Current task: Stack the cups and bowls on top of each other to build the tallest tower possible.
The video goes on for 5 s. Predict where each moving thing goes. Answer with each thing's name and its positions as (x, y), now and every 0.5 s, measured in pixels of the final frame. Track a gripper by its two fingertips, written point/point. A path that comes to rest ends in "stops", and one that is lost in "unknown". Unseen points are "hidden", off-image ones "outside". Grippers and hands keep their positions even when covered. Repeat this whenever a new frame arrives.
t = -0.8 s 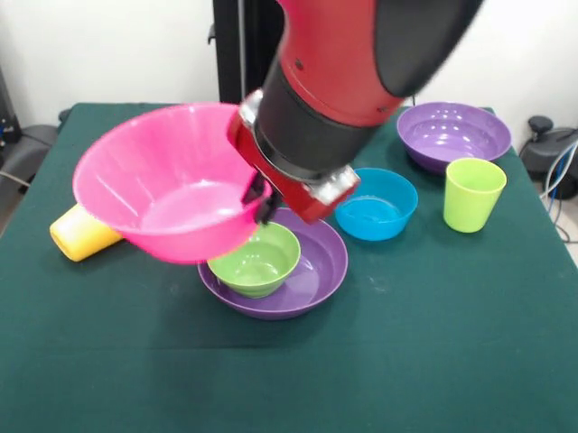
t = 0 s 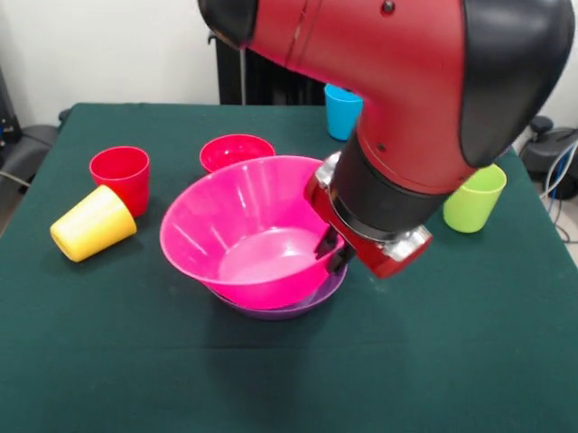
large pink bowl: (254, 231) (291, 227) (305, 211) (282, 157) (229, 133) (208, 142) (214, 149) (219, 165) (215, 180) (211, 182) (212, 192)
gripper: (325, 268)/(325, 268) (362, 267)/(362, 267) (376, 250)/(376, 250) (349, 197)/(349, 197) (286, 165)/(286, 165) (259, 172)/(259, 172) (263, 178)/(263, 178) (266, 197)/(266, 197) (262, 216)/(262, 216) (259, 219)/(259, 219) (265, 233)/(265, 233)

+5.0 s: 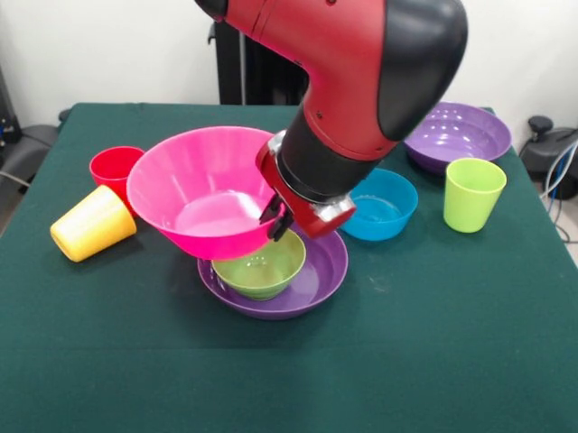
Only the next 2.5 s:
large pink bowl: (212, 192) (220, 210) (226, 216) (236, 219) stops
gripper: (269, 236)/(269, 236) (285, 254)/(285, 254) (317, 282)/(293, 252) (326, 285)/(302, 255) (328, 274)/(304, 244) (341, 218)/(317, 187)

